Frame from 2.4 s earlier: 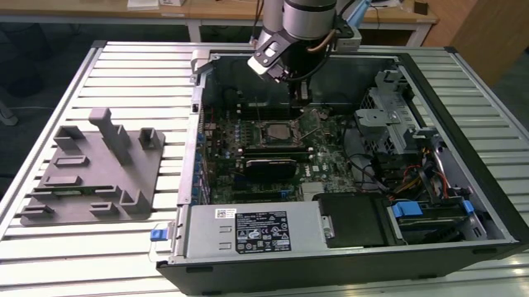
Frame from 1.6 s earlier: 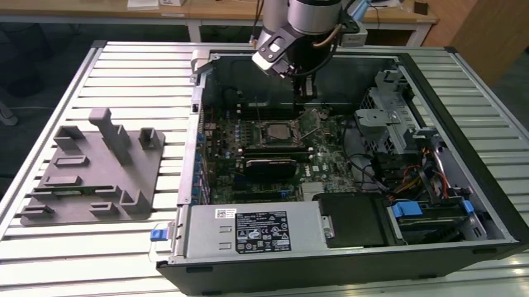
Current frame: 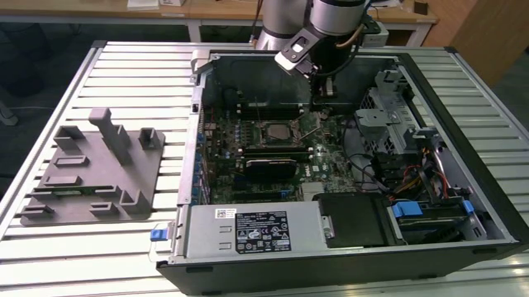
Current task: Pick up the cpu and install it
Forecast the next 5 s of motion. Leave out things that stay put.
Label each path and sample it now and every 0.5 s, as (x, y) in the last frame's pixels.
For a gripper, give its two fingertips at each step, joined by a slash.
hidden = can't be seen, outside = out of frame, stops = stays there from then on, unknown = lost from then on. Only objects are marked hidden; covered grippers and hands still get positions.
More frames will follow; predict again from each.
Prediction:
gripper: (314, 112)/(314, 112) (319, 112)/(319, 112) (324, 112)/(324, 112) (327, 112)/(327, 112) (327, 112)/(327, 112) (328, 114)/(328, 113) (328, 116)/(328, 115) (327, 118)/(327, 117) (326, 119)/(326, 119) stops

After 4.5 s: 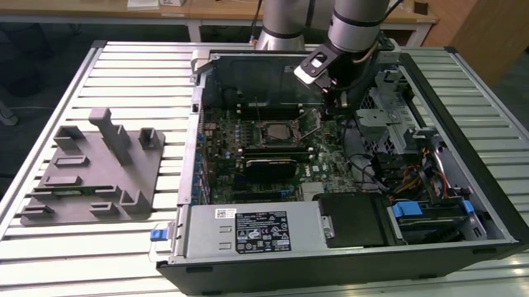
metal CPU socket retention bracket: (309, 124) (307, 123) (304, 122) (302, 121) (299, 120) (296, 121) (291, 124) (286, 126) (281, 129) stops
gripper: (325, 121)/(325, 121) (325, 121)/(325, 121) (324, 121)/(324, 121) (320, 122)/(320, 121) (313, 122)/(313, 121) (305, 122)/(305, 122) (301, 122)/(301, 122) stops

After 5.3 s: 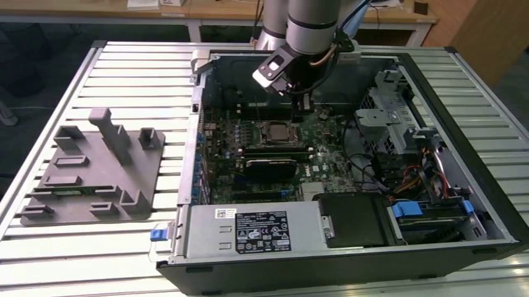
gripper: (296, 123)/(296, 123) (295, 125)/(295, 125) (292, 126)/(292, 126) (289, 127)/(289, 127) (285, 128)/(285, 127) stops

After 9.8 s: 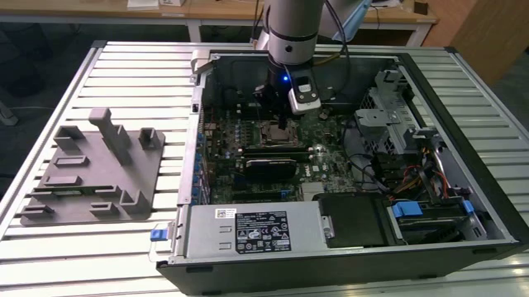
gripper: (282, 129)/(282, 129) (282, 129)/(282, 129) (282, 129)/(282, 129) (282, 129)/(282, 129) (281, 130)/(281, 130) (281, 130)/(280, 130) (277, 131)/(277, 131) (273, 131)/(273, 131) (271, 133)/(271, 133) stops

